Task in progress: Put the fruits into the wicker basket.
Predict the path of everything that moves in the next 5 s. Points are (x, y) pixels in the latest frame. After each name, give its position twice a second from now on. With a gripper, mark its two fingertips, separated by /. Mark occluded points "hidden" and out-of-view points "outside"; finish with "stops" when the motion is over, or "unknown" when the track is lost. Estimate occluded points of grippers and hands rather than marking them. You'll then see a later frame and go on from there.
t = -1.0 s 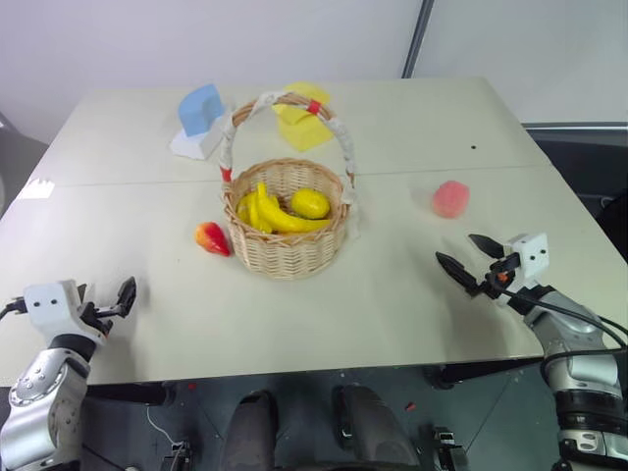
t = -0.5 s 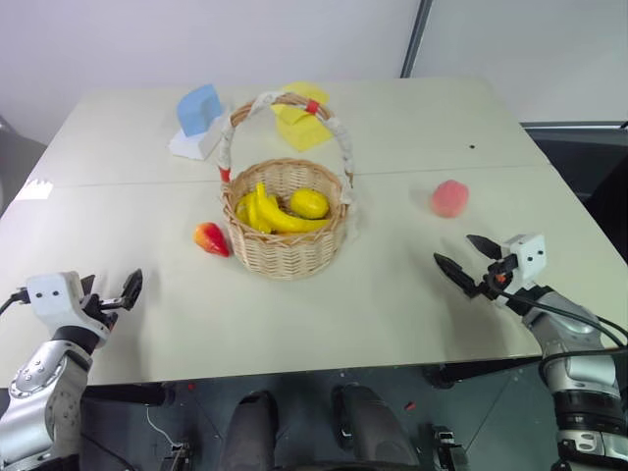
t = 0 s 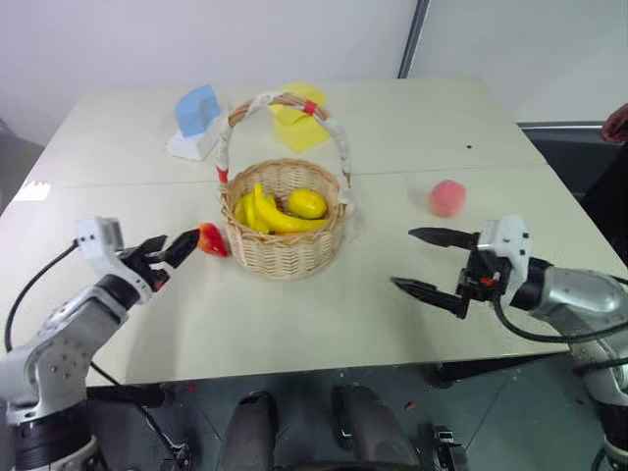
red-orange pear: (212, 238) (212, 238) (209, 237) (169, 213) (273, 218) (300, 224) (302, 226) (300, 225) (296, 225) (291, 225) (327, 214)
pink peach: (450, 199) (450, 199) (450, 199) (456, 201) (456, 201) (456, 201) (460, 199) (421, 191) (356, 187) (291, 183) (317, 177)
wicker basket: (289, 202) (289, 202) (289, 202) (296, 202) (296, 202) (296, 202) (296, 202) (294, 202) (289, 202) (285, 202) (330, 193)
yellow bananas: (275, 214) (275, 214) (275, 214) (282, 213) (282, 213) (282, 213) (282, 213) (279, 213) (274, 213) (270, 213) (310, 205)
yellow lemon: (310, 203) (310, 203) (310, 203) (316, 203) (316, 203) (316, 203) (316, 203) (314, 203) (310, 203) (307, 202) (347, 197)
left gripper: (200, 230)/(167, 235) (220, 231)/(201, 238) (221, 233)/(203, 238) (186, 209)/(157, 208) (290, 206)/(255, 186) (328, 225)/(296, 190) (335, 235)/(304, 196) (316, 240)/(285, 202) (294, 241)/(262, 204) (272, 242)/(240, 206) (276, 240)/(244, 205)
right gripper: (390, 279)/(407, 232) (349, 289)/(361, 231) (342, 285)/(354, 224) (343, 277)/(356, 213) (372, 220)/(400, 180) (428, 193)/(456, 179) (445, 193)/(469, 181) (420, 195)/(445, 179) (380, 203)/(406, 178) (340, 211)/(368, 177) (382, 163)/(408, 146)

